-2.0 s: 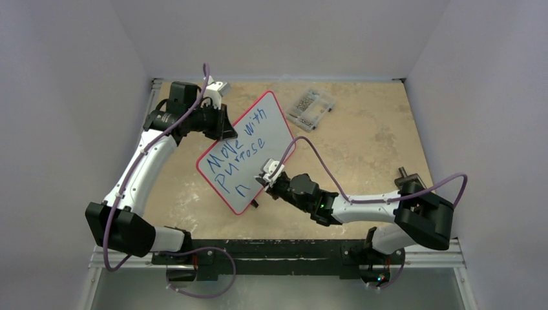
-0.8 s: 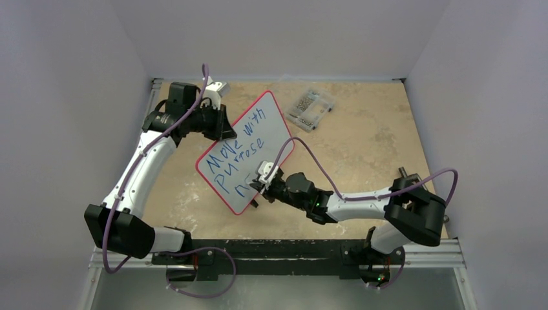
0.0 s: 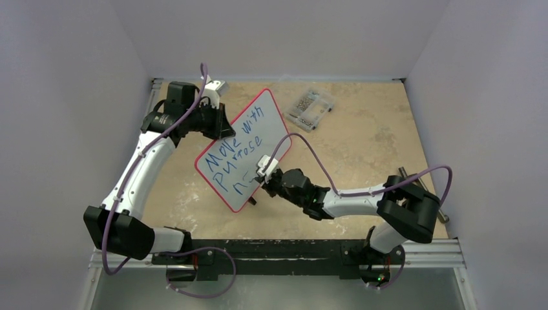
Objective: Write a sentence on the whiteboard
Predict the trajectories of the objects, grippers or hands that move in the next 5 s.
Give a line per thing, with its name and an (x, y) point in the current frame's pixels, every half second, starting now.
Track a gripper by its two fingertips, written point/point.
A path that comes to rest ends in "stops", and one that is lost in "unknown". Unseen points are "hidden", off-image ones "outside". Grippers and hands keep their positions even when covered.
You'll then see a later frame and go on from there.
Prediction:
white marker pen: (266, 183) (265, 177) (263, 176) (262, 169) (265, 168) (265, 170) (267, 173) (268, 172) (268, 170) (269, 166) (268, 163)
robot's right gripper: (256, 176)/(257, 174) (254, 169)/(256, 167) (251, 169)/(253, 167) (249, 164)/(250, 162) (254, 160)/(256, 158) (255, 163)/(256, 161) (257, 166)/(259, 164) (259, 167)/(261, 165) (259, 162)/(260, 160) (258, 156)/(260, 155) (257, 154)/(259, 153)

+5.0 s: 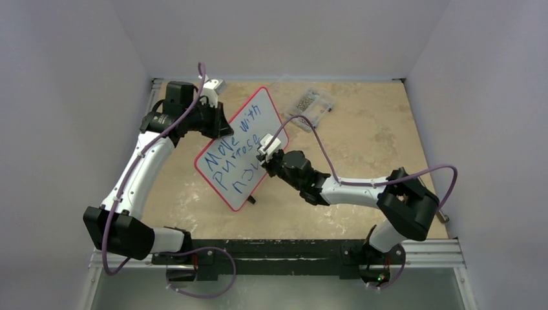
white marker pen: (268, 164) (267, 162) (270, 162) (272, 162) (273, 159) (274, 152) (281, 148) (291, 151) (297, 153) (302, 154) (302, 155)
robot's left gripper: (232, 131)/(234, 132) (232, 131)/(233, 132) (232, 131)/(233, 131) (232, 131)/(233, 131) (232, 131)/(233, 131) (232, 131)/(233, 131) (232, 131)/(233, 131) (232, 131)/(233, 132) (229, 132)/(230, 132) (227, 132)/(228, 132) (212, 136)/(219, 137)
robot's right gripper: (257, 155)/(259, 153) (257, 153)/(258, 152) (260, 153)/(261, 152) (263, 155)/(265, 153) (263, 147)/(265, 145) (263, 144)/(264, 142) (274, 135)/(276, 133) (282, 142)/(284, 140) (288, 145)/(290, 144) (291, 145)/(294, 144) (292, 146)/(294, 144)

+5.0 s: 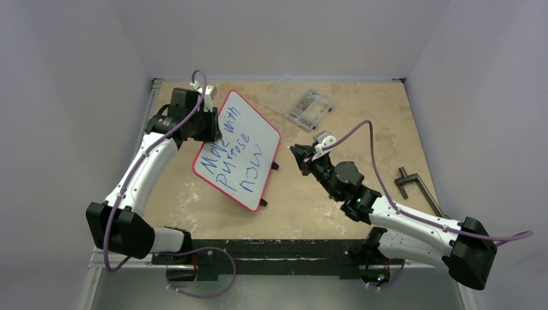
white marker pen: (302, 155) (302, 155) (302, 155) (304, 154) (316, 138) (327, 114) (349, 112) (370, 114) (383, 115) stops
robot's left gripper: (213, 136)/(219, 137) (201, 145)/(212, 146) (193, 147)/(209, 150) (183, 143)/(208, 147) (185, 136)/(213, 142) (235, 142)/(255, 157) (286, 161)/(296, 180) (323, 178)/(329, 198) (332, 181)/(337, 197) (330, 189)/(334, 202) (332, 191)/(336, 203)
robot's right gripper: (292, 146)/(294, 144) (292, 146)/(294, 144) (292, 146)/(294, 144) (295, 146)/(297, 145) (305, 129)/(308, 128) (317, 100)/(319, 100) (338, 102)/(340, 102) (364, 101)/(367, 102) (373, 102)/(376, 102) stops

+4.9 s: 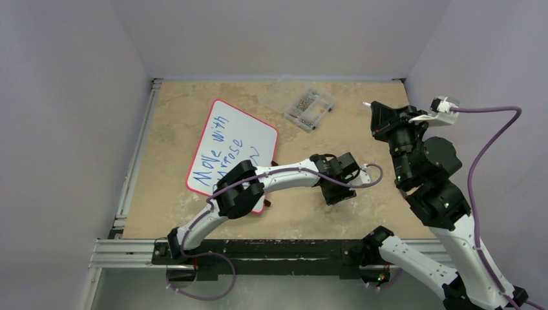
white marker pen: (386, 116) (386, 116) (383, 113) (368, 109) (341, 117) (311, 130) (295, 141) (293, 141) stops
blue marker cap: hidden hidden hidden (302, 170) (282, 158) (269, 157) stops
robot's left gripper: (331, 191)/(334, 203) (336, 196)/(336, 198) (325, 201)/(326, 203) (304, 173)/(305, 174) (281, 156)/(281, 157) (266, 158)/(267, 159) stops
robot's right gripper: (376, 101)/(378, 102) (376, 101)/(378, 102) (372, 99)/(375, 100) (359, 96)/(361, 97) (332, 104)/(334, 104) (300, 125)/(302, 124) (285, 140)/(286, 139) stops

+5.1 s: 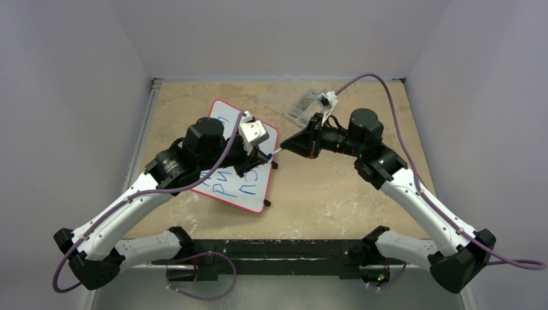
robot's right gripper: (282, 142)/(283, 141) (284, 139)/(285, 138) (284, 139)/(285, 138) (283, 142)/(284, 140) (283, 142)/(283, 141) (283, 142)/(284, 141) (283, 142)/(284, 141) (283, 141)/(284, 140) (280, 143)/(281, 142) (276, 148)/(277, 147) (274, 157)/(274, 156)

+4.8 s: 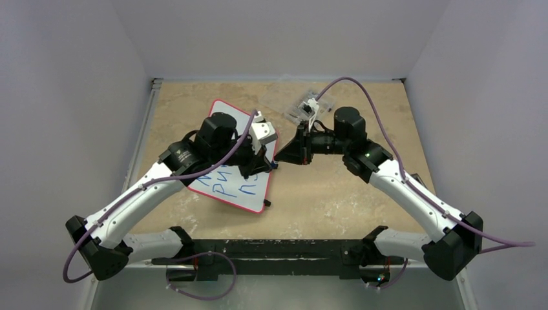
white marker pen: (288, 152) (286, 148) (285, 144) (285, 145) (293, 149) (302, 160) (306, 168) (310, 172) stops
blue marker cap: (273, 164) (272, 160) (271, 154) (271, 155) (280, 159) (292, 170) (296, 177) (299, 179) (298, 178) stops
robot's left gripper: (272, 166)/(272, 167) (273, 162)/(273, 163) (270, 156)/(271, 157) (270, 144)/(276, 153) (246, 130)/(261, 147) (205, 123)/(233, 138) (196, 124)/(226, 135) stops
robot's right gripper: (274, 157)/(275, 156) (273, 154)/(274, 153) (271, 148)/(273, 148) (268, 148)/(270, 147) (283, 149)/(285, 149) (297, 160)/(299, 160) (301, 168)/(302, 168) (302, 166)/(313, 168) (306, 161)/(330, 165) (309, 139)/(334, 139) (317, 132)/(340, 130)

